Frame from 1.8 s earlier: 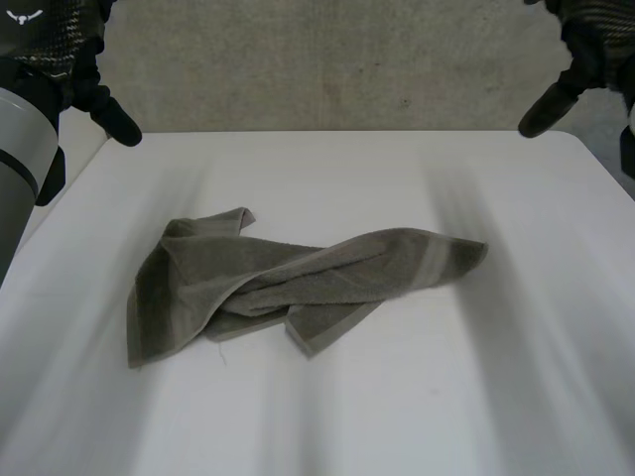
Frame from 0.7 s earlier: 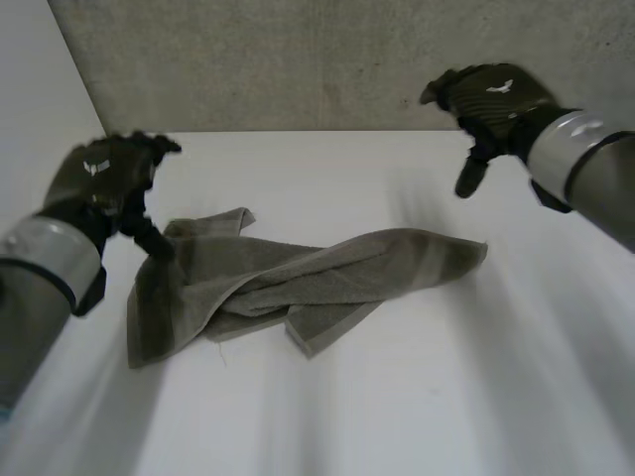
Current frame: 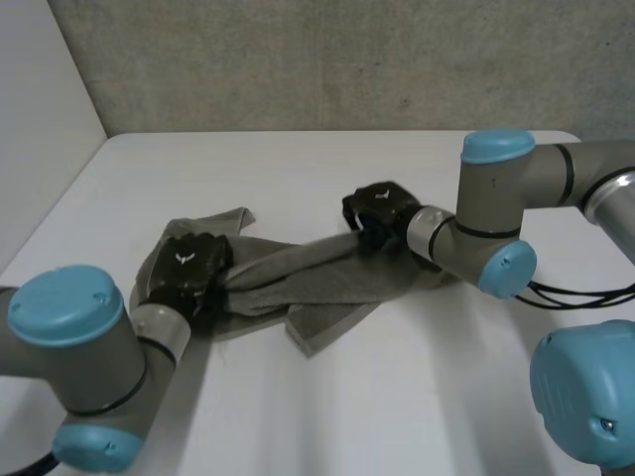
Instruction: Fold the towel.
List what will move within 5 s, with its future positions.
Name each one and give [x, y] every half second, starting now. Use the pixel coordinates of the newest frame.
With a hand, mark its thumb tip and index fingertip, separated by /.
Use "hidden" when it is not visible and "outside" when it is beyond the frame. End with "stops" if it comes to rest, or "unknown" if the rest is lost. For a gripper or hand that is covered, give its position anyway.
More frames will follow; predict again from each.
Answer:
gray towel: [286, 281] [339, 52] [330, 133] [321, 214] [319, 247] [329, 249] [370, 247] [393, 234] [350, 178] [316, 153] [319, 228]
left robot hand: [217, 300]/[227, 260] outside outside [195, 188]/[206, 173] [195, 188]/[208, 173] [194, 188]/[207, 173] [180, 188]/[193, 176] [169, 184]/[182, 174] [171, 165]/[182, 154] [174, 176]/[184, 161] [175, 283]/[188, 259]
right robot hand: [365, 244]/[352, 225] outside outside [440, 319]/[408, 245] [420, 315]/[392, 256] [408, 294]/[387, 255] [486, 213]/[464, 182] [542, 150]/[520, 125] [511, 159]/[492, 130] [484, 191]/[466, 158] [484, 288]/[463, 255]

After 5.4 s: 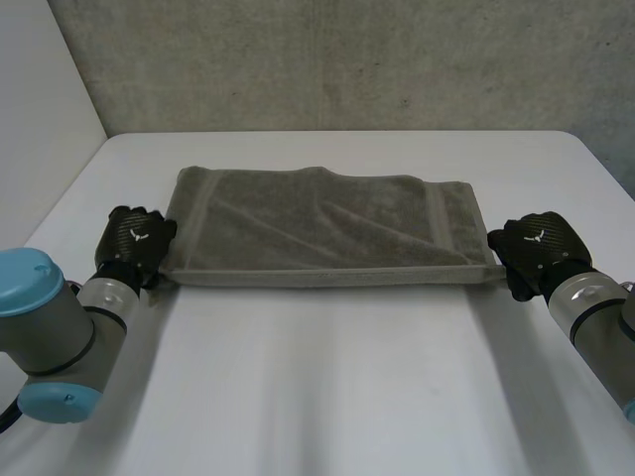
gray towel: [327, 228] [340, 260] [353, 293] [365, 262] [364, 262] [361, 269] [359, 272] [364, 270] [394, 274] [365, 280] [355, 282]
left robot hand: [157, 281]/[168, 256] [140, 291]/[155, 270] [123, 300]/[142, 285] [176, 225]/[190, 209] [192, 224]/[208, 185] [198, 242]/[220, 174] [193, 245]/[214, 157] [189, 243]/[208, 150] [185, 235]/[202, 139] [191, 242]/[209, 147] [245, 265]/[272, 172]
right robot hand: [514, 291]/[498, 259] [546, 300]/[527, 277] [578, 309]/[556, 296] [541, 230]/[528, 210] [536, 249]/[517, 208] [539, 293]/[510, 226] [547, 319]/[521, 260] [560, 312]/[543, 282] [512, 207]/[496, 183] [311, 287]/[290, 258] [408, 337]/[381, 277]

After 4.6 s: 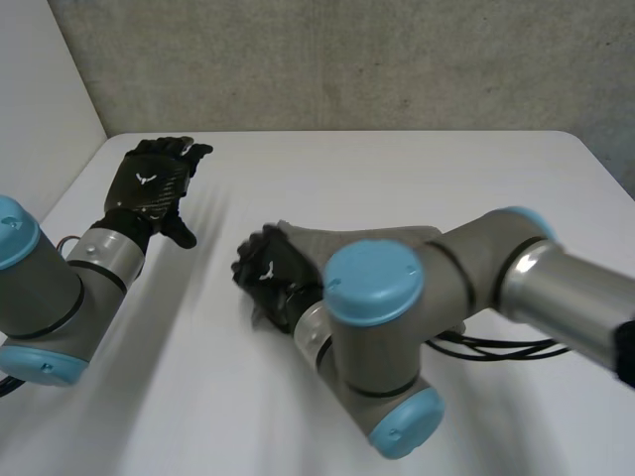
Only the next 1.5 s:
gray towel: [355, 282] [355, 282] [328, 279] [306, 277]
left robot hand: [192, 244]/[211, 150] [258, 270]/[287, 178] [227, 266]/[252, 169] [202, 264]/[224, 162]
right robot hand: [264, 313]/[242, 283] [443, 343]/[416, 276] [345, 313]/[329, 276] [266, 290]/[260, 277]

